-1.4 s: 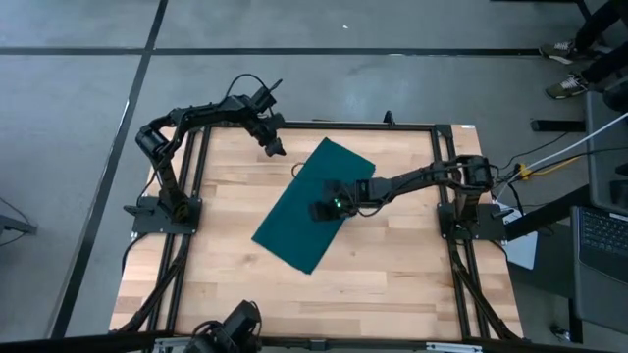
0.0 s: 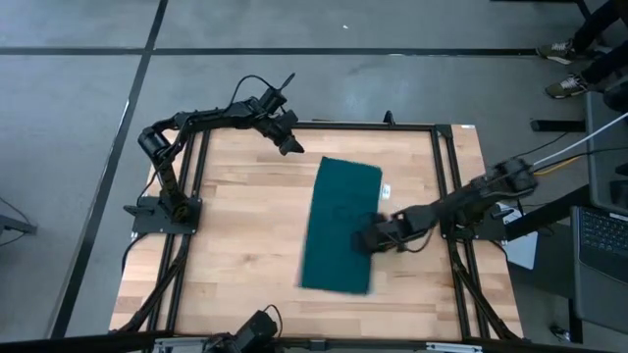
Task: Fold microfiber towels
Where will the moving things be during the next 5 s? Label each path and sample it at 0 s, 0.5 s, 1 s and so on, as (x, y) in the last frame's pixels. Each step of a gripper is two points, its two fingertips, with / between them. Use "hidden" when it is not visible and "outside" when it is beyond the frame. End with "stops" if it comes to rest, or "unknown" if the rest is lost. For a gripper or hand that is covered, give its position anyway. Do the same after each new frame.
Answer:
teal microfiber towel: (341, 226) (347, 221) (353, 216) stops
robot's left gripper: (303, 150)/(304, 152) (311, 133)/(312, 136) (317, 147)/(320, 149) (321, 146)/(324, 148) (318, 150)/(321, 151) stops
robot's right gripper: (367, 248)/(367, 248) (370, 201)/(376, 202) (369, 170)/(374, 170) (370, 140)/(374, 140) (365, 115)/(370, 114) (357, 101)/(360, 100) (358, 99)/(362, 97) (360, 98)/(363, 97) (362, 102)/(366, 101) (372, 144)/(375, 143) (376, 152)/(384, 150)

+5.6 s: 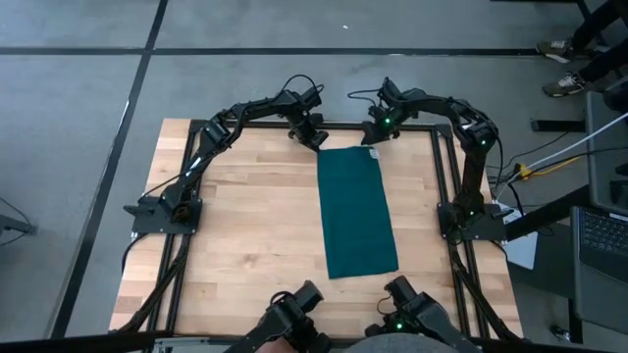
teal microfiber towel: (356, 214) (356, 214) (356, 214) (356, 214) (356, 214) (356, 214) (356, 214) (356, 214) (356, 214) (355, 215) (356, 201)
robot's left gripper: (319, 152)/(319, 152) (319, 152)/(319, 152) (319, 152)/(319, 152) (319, 152)/(319, 152) (319, 152)/(319, 152) (319, 152)/(319, 152) (319, 152)/(319, 152) (319, 152)/(319, 152) (319, 152)/(319, 152) (319, 152)/(319, 152) (325, 137)/(325, 137)
robot's right gripper: (361, 145)/(367, 145) (374, 142)/(381, 141) (371, 151)/(380, 150) (365, 151)/(372, 151) (368, 138)/(375, 138) (366, 150)/(374, 150) (371, 148)/(380, 147) (370, 150)/(378, 149) (362, 154)/(369, 153) (369, 157)/(369, 156) (367, 133)/(367, 133)

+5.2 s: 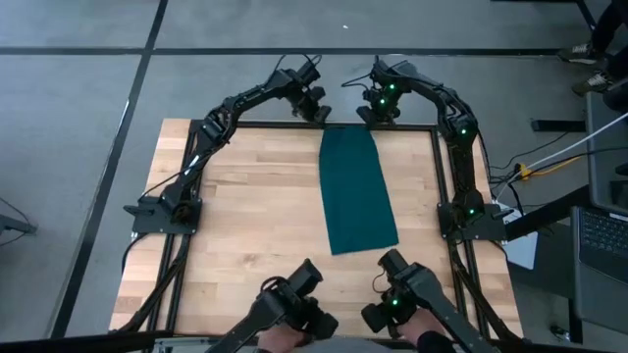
teal microfiber towel: (356, 191) (360, 175) (359, 174) (361, 186) (361, 195) (360, 201) stops
robot's left gripper: (326, 127)/(326, 127) (333, 122)/(333, 122) (338, 117)/(338, 117) (354, 151)/(354, 151) (354, 169)/(354, 169) (348, 183)/(348, 183) (348, 190)/(350, 192) (342, 164)/(344, 167) (331, 155)/(333, 158) (333, 151)/(334, 153) (334, 145)/(335, 147)
robot's right gripper: (367, 130)/(367, 130) (377, 110)/(377, 110) (390, 135)/(390, 135) (401, 154)/(401, 154) (395, 174)/(395, 174) (392, 188)/(392, 188) (398, 197)/(400, 194) (406, 201)/(411, 194) (392, 183)/(398, 176) (388, 213)/(393, 212) (386, 216)/(390, 215)

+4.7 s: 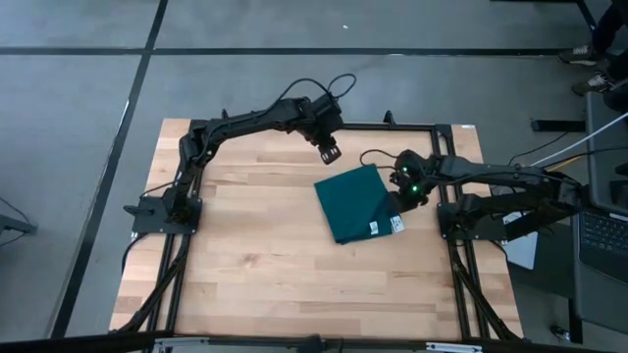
teal microfiber towel: (359, 204) (358, 204) (358, 204) (356, 205) (357, 206) (363, 205) (371, 200) (378, 199) stops
robot's left gripper: (334, 146)/(335, 148) (333, 144)/(335, 147) (334, 146)/(335, 149) (333, 146)/(335, 149) (332, 148)/(333, 150) (333, 148)/(334, 150) (333, 147)/(335, 149) (336, 148)/(337, 150) (350, 165)/(351, 168) (363, 178)/(363, 180) (365, 183)/(365, 184)
robot's right gripper: (386, 216)/(392, 215) (386, 216)/(390, 216) (382, 216)/(387, 216) (381, 215)/(381, 215) (379, 216)/(379, 216) (389, 208)/(389, 208) (401, 200)/(401, 200) (401, 193)/(402, 193) (393, 195)/(400, 196) (397, 169)/(405, 168) (395, 194)/(401, 194)

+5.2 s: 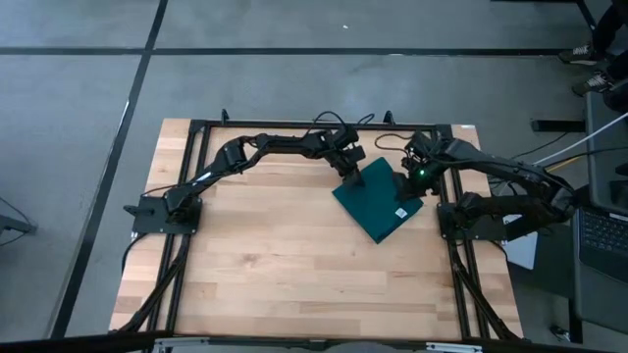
teal microfiber towel: (378, 199) (378, 199) (378, 199) (393, 205) (396, 206) (395, 206) (394, 206) (389, 207) (374, 196) stops
robot's left gripper: (365, 185)/(365, 186) (366, 184)/(367, 185) (366, 184)/(367, 185) (366, 184)/(367, 185) (365, 184)/(365, 186) (373, 176)/(373, 178) (368, 197)/(369, 199) (353, 208)/(354, 210) (339, 191)/(340, 193) stops
robot's right gripper: (395, 200)/(401, 201) (389, 202)/(395, 203) (392, 202)/(392, 202) (411, 201)/(411, 201) (405, 193)/(412, 193) (399, 185)/(409, 185) (399, 183)/(405, 182) (400, 183)/(404, 182) (403, 186)/(408, 185) (397, 194)/(402, 192) (394, 184)/(401, 183)

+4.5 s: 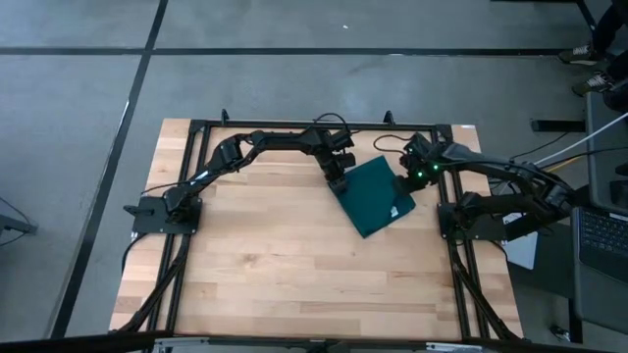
robot's right gripper: (397, 194)/(402, 192) (394, 184)/(401, 183) (394, 181)/(400, 180) (389, 185)/(395, 184) (387, 181)/(394, 181) (380, 212)/(387, 213) (364, 210)/(371, 213) (358, 217)/(359, 218) (331, 223)/(332, 223) (335, 228)/(339, 230) (343, 202)/(348, 209)

